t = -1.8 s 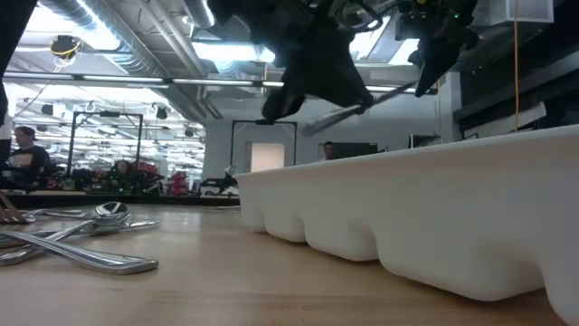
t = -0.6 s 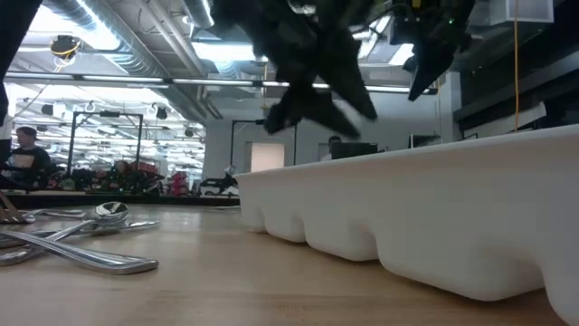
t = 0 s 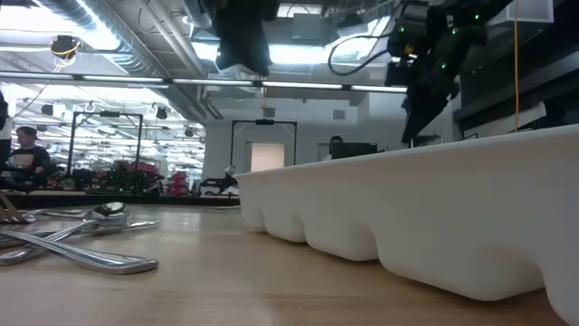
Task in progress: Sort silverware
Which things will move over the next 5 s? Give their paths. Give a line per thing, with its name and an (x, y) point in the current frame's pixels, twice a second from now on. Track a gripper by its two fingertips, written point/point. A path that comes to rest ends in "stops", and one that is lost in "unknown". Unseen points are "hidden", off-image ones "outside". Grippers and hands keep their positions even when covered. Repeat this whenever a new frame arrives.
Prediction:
robot's left gripper: (266, 76)/(269, 68) (262, 106)/(266, 100) (238, 124)/(243, 120) stops
robot's right gripper: (404, 143)/(404, 143) (394, 171)/(394, 171) (338, 181)/(347, 188) (333, 188)/(343, 194) (333, 188)/(344, 195) (328, 186)/(338, 192) (326, 206)/(337, 211) (321, 193)/(333, 197) (334, 212)/(346, 215) (342, 220)/(346, 221) (341, 220)/(341, 221)

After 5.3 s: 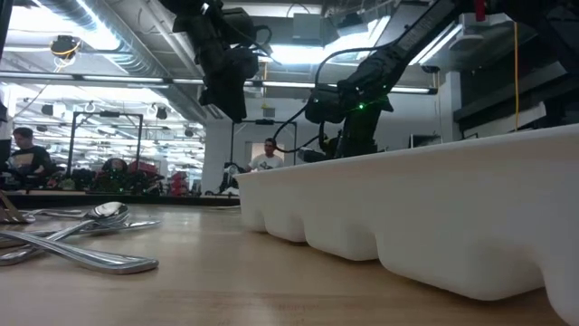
robot's right gripper: (338, 220)/(339, 220) (332, 219)/(333, 219) (331, 212)/(332, 213) (331, 204)/(332, 204) (323, 201)/(332, 204) (331, 206)/(345, 209) (330, 212)/(341, 214) (344, 221)/(355, 222) (354, 224)/(357, 224) (351, 223)/(355, 223) (351, 201)/(355, 202)

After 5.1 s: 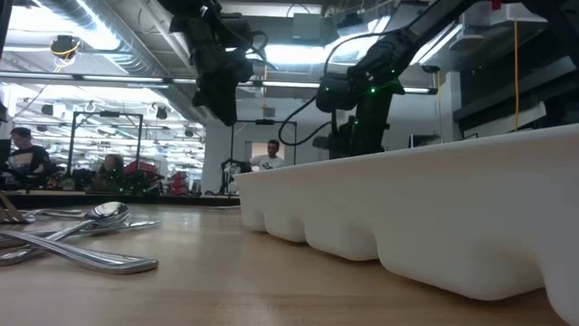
silver table knife: hidden hidden (400, 100) (393, 109) (382, 125) (367, 147) hidden hidden hidden hidden hidden
robot's left gripper: (229, 126)/(233, 122) (228, 129)/(232, 126) (222, 130)/(224, 128) (229, 125)/(231, 124) (228, 126)/(231, 125) (228, 126)/(231, 125) (234, 123)/(237, 120) (241, 120)/(242, 117) stops
robot's right gripper: (350, 198)/(354, 198) (367, 168)/(370, 169) (382, 128)/(387, 129) (416, 68)/(426, 70) (427, 116)/(438, 117) (362, 166)/(371, 169) (362, 186)/(371, 189) (363, 195)/(371, 198) (361, 196)/(369, 199) (349, 192)/(375, 202) (353, 153)/(384, 160)

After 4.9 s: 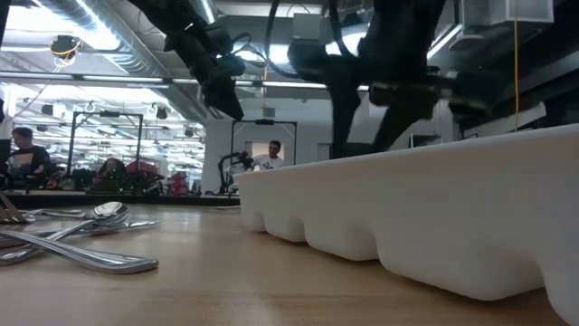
silver fork: hidden hidden hidden hidden hidden hidden (256, 178) (322, 169) (375, 161) hidden hidden
robot's left gripper: (241, 120)/(242, 118) (236, 123)/(237, 120) (251, 141)/(248, 138) (253, 192)/(247, 190) (256, 217)/(251, 217) (255, 217)/(254, 217) (271, 175)/(271, 174) (370, 120)/(370, 119) (361, 172)/(364, 170) (362, 154)/(371, 145) (300, 68)/(305, 61)
robot's right gripper: (339, 160)/(368, 170) (378, 111)/(405, 115) (366, 51)/(386, 55) (366, 49)/(381, 52) (373, 56)/(383, 58) (394, 60)/(401, 60) (409, 80)/(415, 81) (399, 110)/(405, 112) (394, 146)/(401, 151) (374, 151)/(382, 157) (331, 154)/(341, 161)

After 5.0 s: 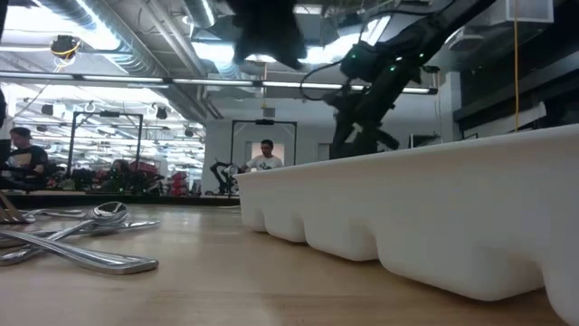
silver spoon: hidden hidden hidden hidden hidden hidden (317, 129) (328, 97) (356, 59) (399, 45) (444, 44)
robot's left gripper: (300, 68)/(305, 61) (232, 74)/(235, 71) (213, 80)/(215, 78) (212, 81)/(213, 79) (212, 81)/(214, 79) (212, 81)/(214, 79) (209, 80)/(209, 78) (210, 76)/(208, 72) (216, 65)/(214, 60) (223, 57)/(220, 51) (260, 48)/(259, 40)
robot's right gripper: (331, 154)/(341, 161) (304, 180)/(317, 188) (292, 205)/(306, 213) (290, 206)/(304, 214) (299, 213)/(305, 216) (299, 212)/(300, 213) (306, 158)/(306, 159) (318, 97)/(319, 98) (352, 48)/(353, 49) (402, 33)/(403, 34) outside

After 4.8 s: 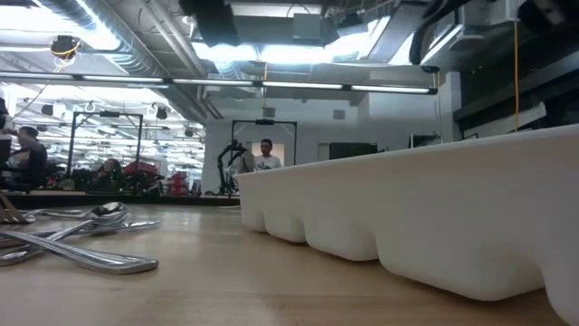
silver spoon: (422, 38) (475, 53) (495, 102) (472, 117) (442, 121) (418, 123) (409, 107) (419, 117) (410, 119) (384, 108) (364, 98)
robot's left gripper: (238, 45)/(236, 38) (275, 60)/(274, 50) (259, 89)/(259, 79) (258, 90)/(257, 81) (256, 92)/(255, 83) (251, 82)/(248, 72) (273, 58)/(270, 46) (317, 104)/(319, 86) (344, 115)/(351, 66) (357, 111)/(368, 72) (358, 110)/(368, 72)
robot's right gripper: (434, 15)/(435, 16) (509, 10)/(511, 11) (508, 109)/(509, 109) (456, 142)/(457, 142) (440, 150)/(441, 150) (407, 187)/(408, 188) (417, 138)/(418, 138) (427, 136)/(428, 136) (417, 133)/(419, 133) (388, 116)/(389, 117) (370, 103)/(370, 103)

